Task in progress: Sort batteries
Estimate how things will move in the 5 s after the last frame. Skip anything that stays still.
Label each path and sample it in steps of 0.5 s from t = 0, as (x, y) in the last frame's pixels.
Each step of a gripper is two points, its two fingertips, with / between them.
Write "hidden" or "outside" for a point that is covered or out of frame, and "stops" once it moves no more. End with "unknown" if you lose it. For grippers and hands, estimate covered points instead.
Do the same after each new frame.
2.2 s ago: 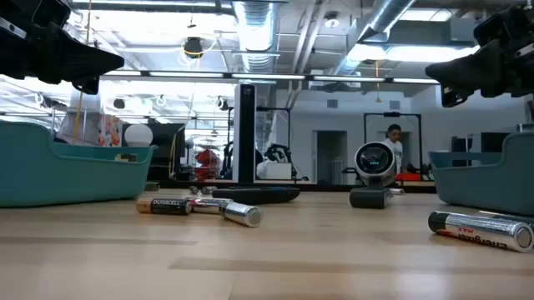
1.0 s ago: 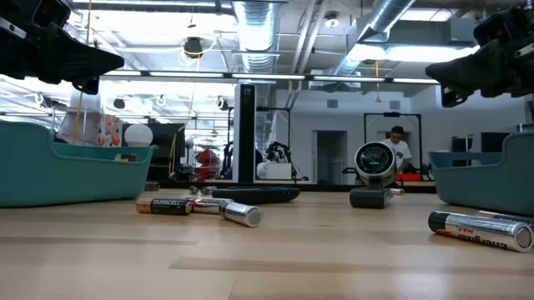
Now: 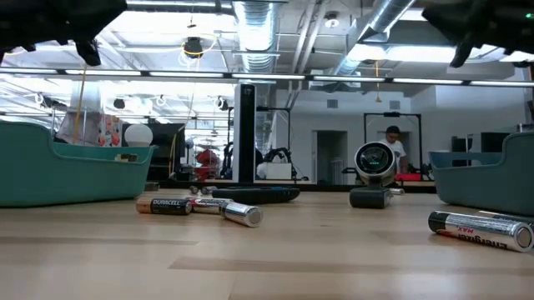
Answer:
robot's left gripper: (128, 4)/(128, 4) (148, 37)/(148, 37) (170, 55)/(170, 55) (194, 80)/(194, 80) (212, 107)/(212, 107) (217, 109)/(217, 109) (214, 117)/(214, 117) (217, 112)/(217, 112) stops
robot's right gripper: (422, 12)/(421, 15) (389, 69)/(390, 71) (368, 96)/(370, 98) (350, 113)/(352, 114) (359, 147)/(361, 148) (375, 156)/(385, 158) (342, 127)/(352, 130) (352, 152)/(364, 152) (360, 158)/(372, 157) (342, 155)/(354, 155) (350, 176)/(363, 174)

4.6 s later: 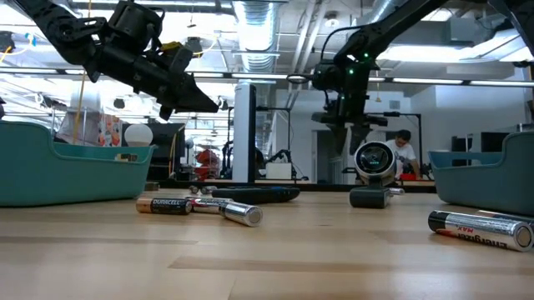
robot's right gripper: (339, 155)/(351, 155) (355, 180)/(368, 178) (365, 181)/(378, 178) (368, 186)/(381, 182) (366, 186)/(379, 183) (365, 186)/(378, 183) (368, 192)/(380, 188) (370, 192)/(378, 190) (365, 193)/(373, 190) stops

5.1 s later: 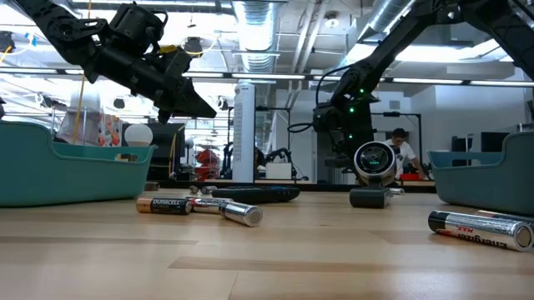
black and copper battery: hidden hidden (342, 158) (307, 131) (254, 110) (191, 93) (122, 106) (81, 118) hidden hidden hidden
robot's left gripper: (216, 116)/(216, 116) (215, 117)/(215, 117) (215, 117)/(215, 117) (213, 110)/(213, 110) (188, 71)/(188, 71) (162, 42)/(162, 42) (147, 35)/(147, 35) (146, 38)/(146, 38) (145, 44)/(145, 44) (143, 44)/(143, 44) (136, 43)/(136, 43)
robot's right gripper: (367, 192)/(370, 191) (362, 191)/(365, 190) (339, 157)/(342, 156) (307, 129)/(310, 130) (254, 91)/(257, 93) (190, 87)/(193, 90) (106, 90)/(111, 93) (77, 110)/(95, 121) (93, 84)/(112, 95) (145, 76)/(161, 85) (242, 59)/(253, 69)

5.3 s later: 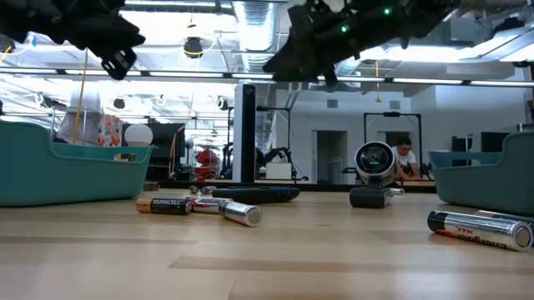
robot's left gripper: (142, 47)/(136, 38) (29, 47)/(3, 23) outside outside outside outside outside outside outside (56, 36)/(52, 33) (90, 89)/(91, 89)

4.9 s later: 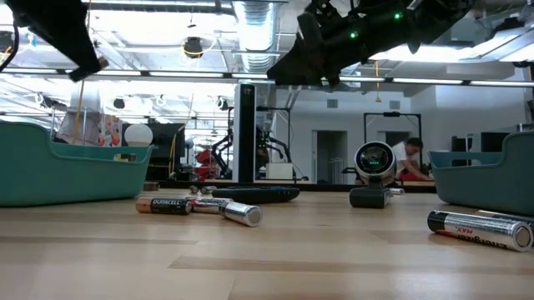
black and copper battery: (88, 69) (86, 121) hidden hidden hidden hidden hidden hidden hidden hidden hidden
robot's left gripper: (93, 76)/(94, 76) (90, 128)/(91, 128) (97, 141)/(104, 141) (129, 124)/(136, 122) (133, 121)/(140, 119) stops
robot's right gripper: (267, 74)/(276, 81) (283, 51)/(291, 58) (317, 71)/(328, 77) (350, 117)/(364, 119) (369, 164)/(385, 161) (380, 175)/(397, 171) (381, 176)/(398, 172) (383, 177)/(400, 174) (388, 184)/(404, 179) stops

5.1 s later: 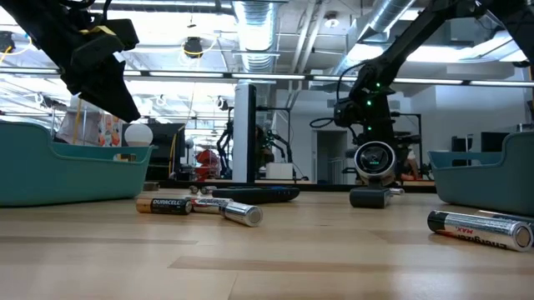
silver battery: (395, 192) (395, 192) (395, 192) (394, 192) (392, 192) (389, 192) (392, 192) (389, 191) hidden hidden (346, 93)
robot's left gripper: (134, 120)/(139, 118) (134, 119)/(139, 118) (133, 120)/(138, 119) (133, 120)/(138, 119) (134, 120)/(139, 118) (134, 120)/(139, 118) (134, 120)/(139, 118) (134, 120)/(139, 118) (134, 120)/(139, 118) (136, 118)/(141, 117) (148, 110)/(153, 107)
robot's right gripper: (383, 182)/(399, 177) (371, 183)/(389, 180) (378, 188)/(396, 185) (382, 192)/(400, 188) (383, 195)/(396, 191) (386, 194)/(392, 192) (389, 194)/(391, 193) (385, 192)/(387, 192) (372, 175)/(373, 175) (342, 132)/(344, 132) (339, 90)/(340, 91)

